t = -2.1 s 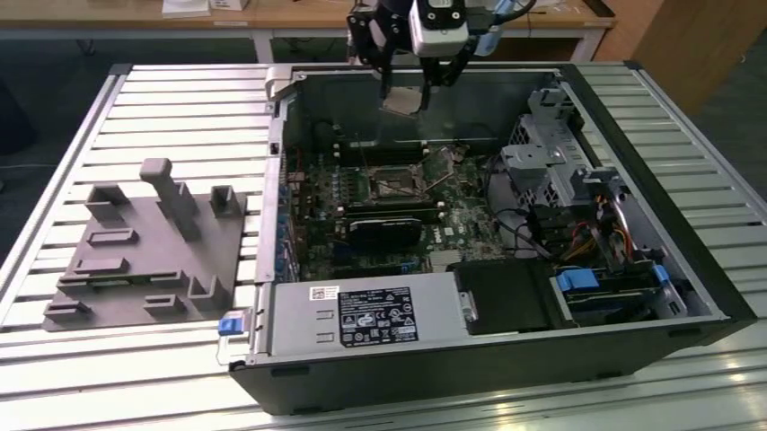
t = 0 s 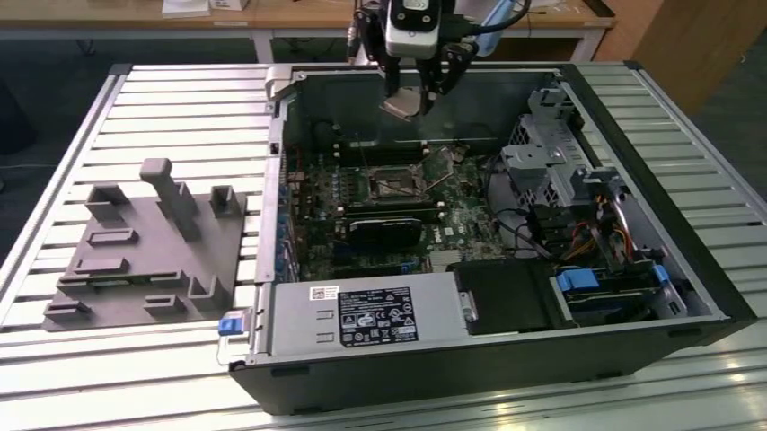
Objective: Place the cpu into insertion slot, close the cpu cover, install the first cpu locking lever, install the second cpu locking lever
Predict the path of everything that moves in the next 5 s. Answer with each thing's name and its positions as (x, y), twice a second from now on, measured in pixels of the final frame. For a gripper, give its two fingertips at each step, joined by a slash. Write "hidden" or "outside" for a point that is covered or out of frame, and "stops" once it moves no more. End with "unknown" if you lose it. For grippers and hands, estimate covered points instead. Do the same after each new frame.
cpu with gray holder: (403, 105) (403, 106) (403, 108) (403, 109) (403, 111) (403, 113) (403, 115) (403, 117) stops
gripper: (422, 121)/(394, 106) (422, 123)/(395, 107) (422, 126)/(397, 108) (422, 128)/(399, 109) (421, 130)/(401, 110) (421, 132)/(403, 111) (420, 135)/(405, 113) (418, 138)/(406, 115) (417, 140)/(408, 118) stops

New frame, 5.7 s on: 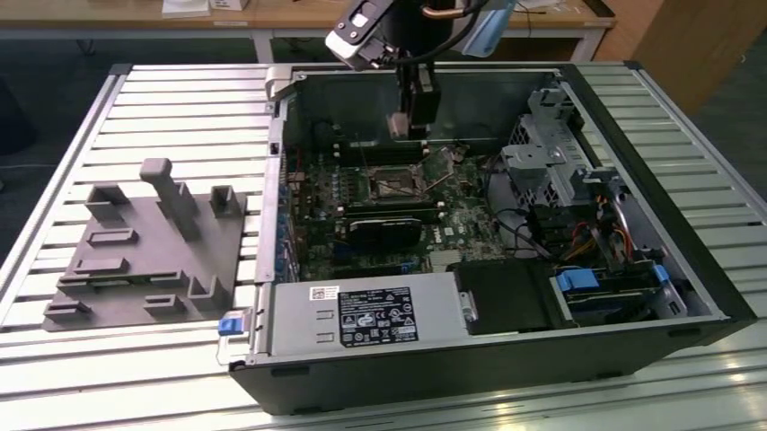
cpu with gray holder: (401, 125) (401, 129) (401, 132) (400, 135) (400, 137) (399, 139) (399, 143) (399, 146) stops
gripper: (415, 147)/(409, 124) (414, 150)/(408, 128) (413, 154)/(407, 131) (413, 156)/(407, 134) (413, 158)/(407, 135) (412, 160)/(407, 138) (412, 164)/(406, 142) (411, 166)/(406, 144) stops

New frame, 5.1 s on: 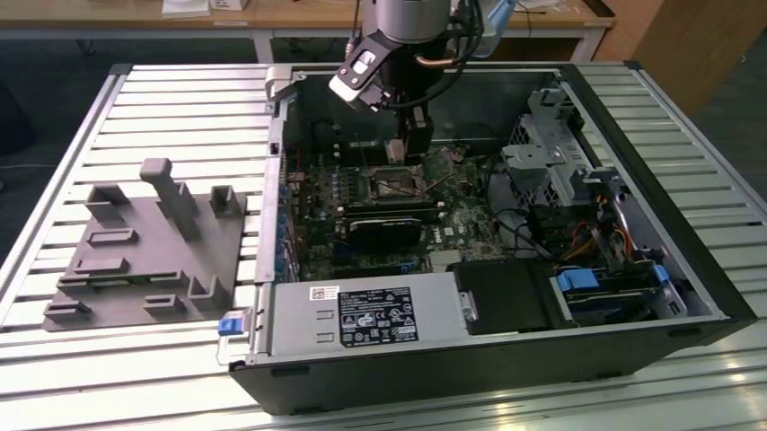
cpu with gray holder: (399, 151) (399, 154) (398, 156) (398, 159) (398, 160) (398, 161) (398, 162) (398, 163) stops
gripper: (411, 171)/(405, 149) (411, 173)/(405, 151) (410, 176)/(404, 154) (409, 179)/(404, 157) (409, 180)/(403, 159) (409, 181)/(403, 160) (409, 182)/(403, 160) (409, 182)/(403, 161) stops

